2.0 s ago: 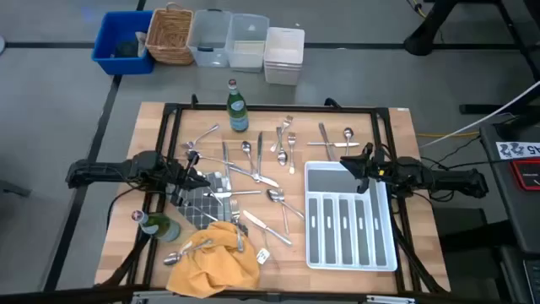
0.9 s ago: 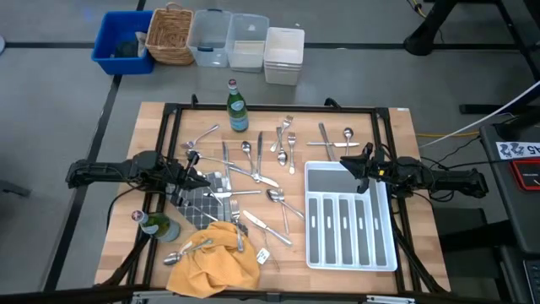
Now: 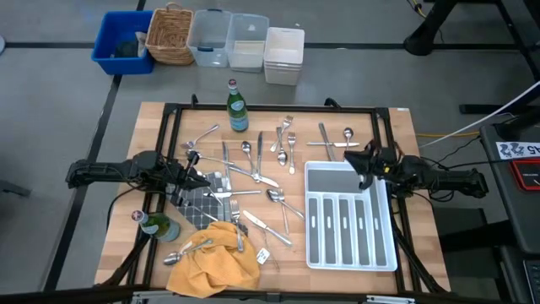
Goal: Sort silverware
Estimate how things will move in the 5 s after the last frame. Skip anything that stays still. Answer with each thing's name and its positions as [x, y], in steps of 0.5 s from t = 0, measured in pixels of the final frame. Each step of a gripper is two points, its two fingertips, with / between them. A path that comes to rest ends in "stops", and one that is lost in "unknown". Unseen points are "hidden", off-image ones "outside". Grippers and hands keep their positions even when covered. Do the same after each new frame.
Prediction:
robot's right gripper: [344, 153]/[345, 150] [365, 126]/[366, 124] [353, 119]/[356, 118] [335, 126]/[339, 126] [321, 122]/[324, 122] [318, 128]/[325, 127] [325, 134]/[332, 134] [325, 140]/[332, 140] stops

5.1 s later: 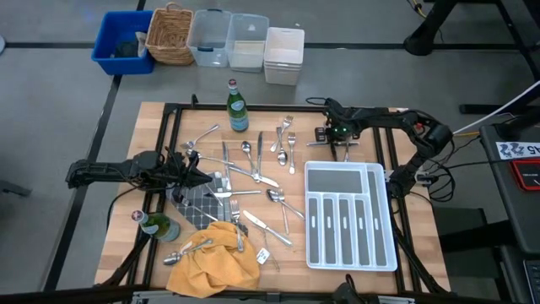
silver table knife: [331, 142] [332, 150] [333, 166] [333, 208] [326, 232] [317, 235] [313, 231] stops
robot's left gripper: [212, 180]/[212, 180] [212, 180]/[212, 180] [212, 180]/[212, 180] [212, 180]/[212, 180] [212, 180]/[212, 180] [212, 180]/[212, 180] [212, 180]/[212, 180] [206, 174]/[206, 174] [210, 167]/[210, 167] [212, 180]/[212, 180] [215, 185]/[215, 186]
robot's right gripper: [329, 139]/[331, 138] [321, 130]/[323, 130] [327, 167]/[329, 166] [330, 207]/[333, 206] [321, 220]/[323, 220] [313, 223]/[316, 222] [312, 225]/[319, 224] [308, 224]/[315, 221] [305, 199]/[311, 195] [300, 182]/[305, 177] [297, 175]/[302, 169]

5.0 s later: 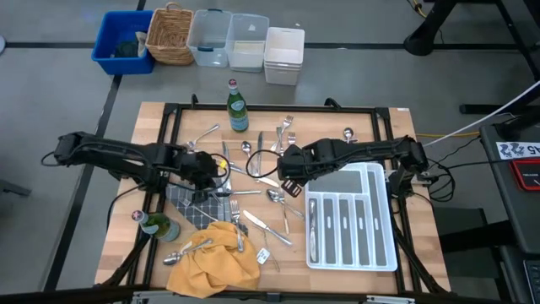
silver spoon: [209, 188] [209, 188] [209, 188] [209, 188] [209, 188] [209, 188] [211, 188] [225, 180] [251, 171] [257, 178] [258, 178]
robot's left gripper: [215, 185]/[215, 186] [215, 184]/[215, 189] [218, 182]/[217, 187] [218, 178]/[216, 183] [206, 180]/[203, 184] [209, 182]/[206, 186] [208, 184]/[208, 185] [220, 179]/[220, 180] [256, 171]/[256, 172] stops
robot's right gripper: [297, 175]/[302, 169] [297, 176]/[301, 170] [297, 182]/[301, 175] [298, 182]/[301, 175] [298, 182]/[301, 175] [297, 182]/[300, 175] [295, 182]/[298, 175] [293, 182]/[296, 176] [276, 182]/[280, 177] [260, 181]/[265, 178] [260, 183]/[264, 180]

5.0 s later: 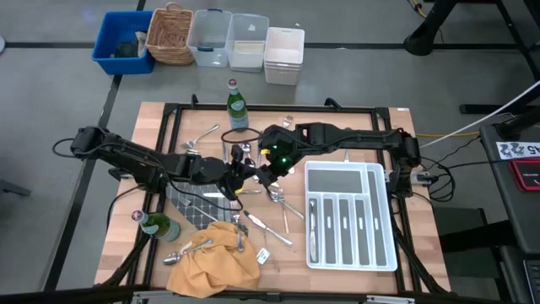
silver spoon: [258, 178] [259, 173] [259, 171] [262, 171] [281, 167] hidden hidden [331, 220] stops
robot's left gripper: [258, 170]/[258, 171] [259, 165]/[259, 166] [259, 165]/[259, 165] [260, 164]/[259, 168] [259, 162]/[259, 169] [258, 154]/[259, 161] [257, 150]/[258, 156] [257, 149]/[258, 156] [246, 144]/[249, 150] [223, 152]/[228, 154] [223, 167]/[228, 168]
robot's right gripper: [260, 183]/[264, 180] [260, 183]/[264, 180] [264, 182]/[265, 182] [269, 180]/[269, 179] [297, 182]/[297, 181] [317, 190]/[317, 190] [335, 214]/[336, 214] [331, 230]/[331, 230] [331, 230]/[331, 230] [330, 230]/[335, 230] [330, 231]/[336, 231]

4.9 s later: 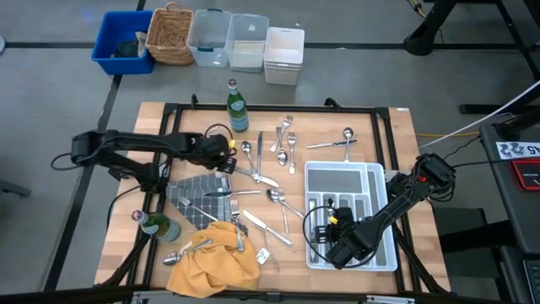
robot's right gripper: [330, 231]/[336, 230] [330, 232]/[336, 232] [331, 232]/[336, 232] [330, 232]/[336, 231] [331, 230]/[337, 230] [330, 221]/[335, 220] [329, 221]/[335, 220] [330, 213]/[336, 212] [331, 200]/[336, 198] [328, 192]/[334, 190] [327, 185]/[333, 183]

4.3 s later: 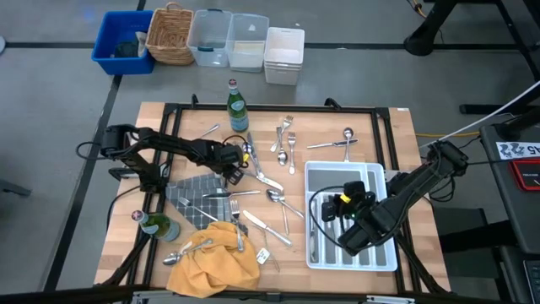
silver table knife: [232, 165] [234, 163] [236, 160] [238, 157] [254, 161] [267, 170] [277, 175] [280, 178] stops
robot's left gripper: [224, 172]/[228, 175] [225, 174]/[226, 174] [230, 168]/[231, 169] [235, 165]/[236, 166] [252, 167]/[253, 168] [267, 178]/[268, 178] [274, 181]/[275, 181] [277, 184]/[278, 185] stops
robot's right gripper: [329, 195]/[335, 194] [327, 187]/[333, 185] [326, 182]/[332, 180] [325, 180]/[331, 178] [322, 178]/[328, 176] [316, 168]/[322, 167] [302, 168]/[307, 168] [295, 166]/[300, 167] [294, 165]/[299, 165] [294, 161]/[299, 162] [294, 158]/[299, 158]

